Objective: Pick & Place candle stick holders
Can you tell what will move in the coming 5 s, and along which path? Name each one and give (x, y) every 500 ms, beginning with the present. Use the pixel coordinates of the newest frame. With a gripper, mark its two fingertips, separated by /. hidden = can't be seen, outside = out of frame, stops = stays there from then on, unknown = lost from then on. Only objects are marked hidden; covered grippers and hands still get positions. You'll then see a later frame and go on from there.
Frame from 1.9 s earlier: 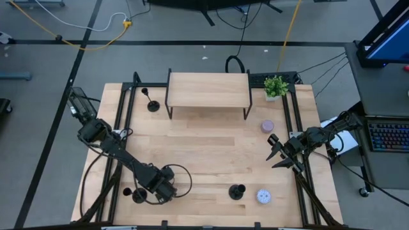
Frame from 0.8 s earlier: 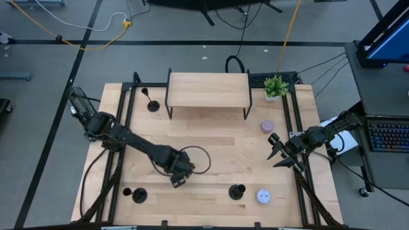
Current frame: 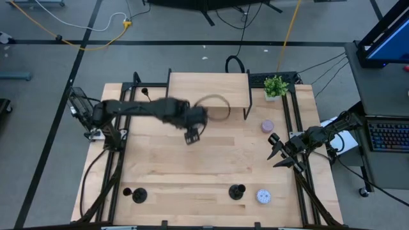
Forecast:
robot's left gripper: (189, 116)/(194, 127) (183, 79)/(191, 88) (179, 77)/(187, 84) (175, 77)/(184, 84) (175, 81)/(182, 86) (168, 78)/(176, 82) (186, 51)/(194, 55) (185, 65)/(193, 68) (182, 74)/(188, 77) (185, 68)/(189, 71) (205, 105)/(207, 110)

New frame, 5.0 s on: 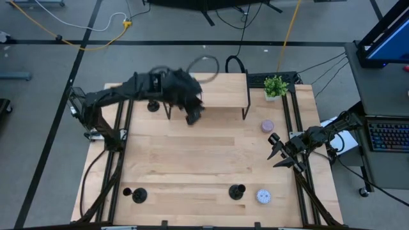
robot's left gripper: (205, 105)/(207, 110) (220, 137)/(221, 142) (193, 135)/(195, 139) (170, 130)/(170, 134) (158, 135)/(157, 139) (160, 135)/(160, 139) stops
robot's right gripper: (272, 167)/(267, 160) (272, 167)/(267, 160) (275, 164)/(270, 158) (276, 147)/(271, 141) (276, 132)/(273, 126) (283, 122)/(280, 117) (274, 110)/(276, 104) (267, 107)/(271, 102) (270, 116)/(275, 113) (272, 120)/(277, 117) (268, 122)/(275, 120)

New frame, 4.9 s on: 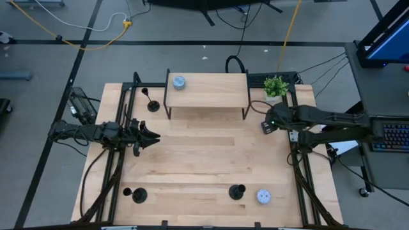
purple candle: hidden (267, 127) (267, 127) (267, 127) (267, 127) (267, 127) (268, 128) (269, 132) (269, 132) (270, 135) (271, 135)
robot's right gripper: (269, 123)/(275, 120) (265, 120)/(277, 118) (261, 120)/(273, 118) (259, 123)/(272, 121) (260, 125)/(271, 124) (260, 126)/(270, 124) (260, 128)/(271, 127) (260, 128)/(270, 127) (261, 127)/(271, 126) (263, 133)/(273, 131) (267, 140)/(277, 138)

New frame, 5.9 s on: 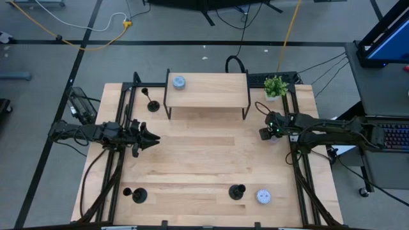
purple candle: (273, 136) (273, 136) (274, 136) (274, 136) (274, 136) (274, 136) (274, 136) (270, 132) hidden (226, 128) (216, 111)
robot's right gripper: (263, 135)/(273, 133) (261, 137)/(274, 134) (263, 140)/(276, 137) (262, 139)/(275, 137) (263, 140)/(276, 138) (266, 143)/(280, 141) (266, 142)/(277, 141) (258, 135)/(268, 134) (247, 136)/(255, 134) (223, 133)/(228, 130) (204, 107)/(209, 102)

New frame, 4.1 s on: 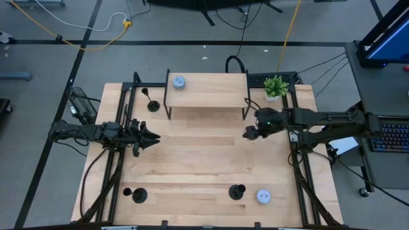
purple candle: hidden (226, 128) (214, 107) (202, 86) (200, 84) (199, 85) (199, 85) (199, 85) (199, 86) (200, 90) (199, 90)
robot's right gripper: (242, 136)/(250, 134) (218, 130)/(223, 126) (201, 101)/(207, 95) (195, 88)/(202, 82) (193, 87)/(200, 80) (194, 90)/(202, 83) (194, 90)/(202, 83) (193, 90)/(202, 83) (194, 91)/(202, 83) (197, 86)/(205, 77) (208, 96)/(211, 93)

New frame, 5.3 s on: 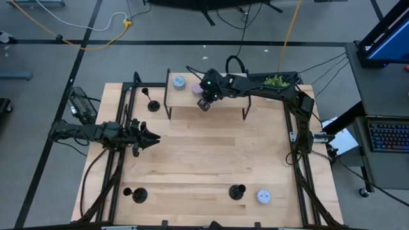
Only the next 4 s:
purple candle: (198, 89) (196, 87) (192, 85) stops
robot's right gripper: (202, 96)/(202, 95) (200, 92)/(200, 92) (197, 88)/(197, 88) (201, 87)/(201, 87) (232, 131)/(232, 131) (268, 161)/(268, 160) (264, 192)/(270, 188) (267, 194)/(274, 190) (265, 194)/(272, 191)

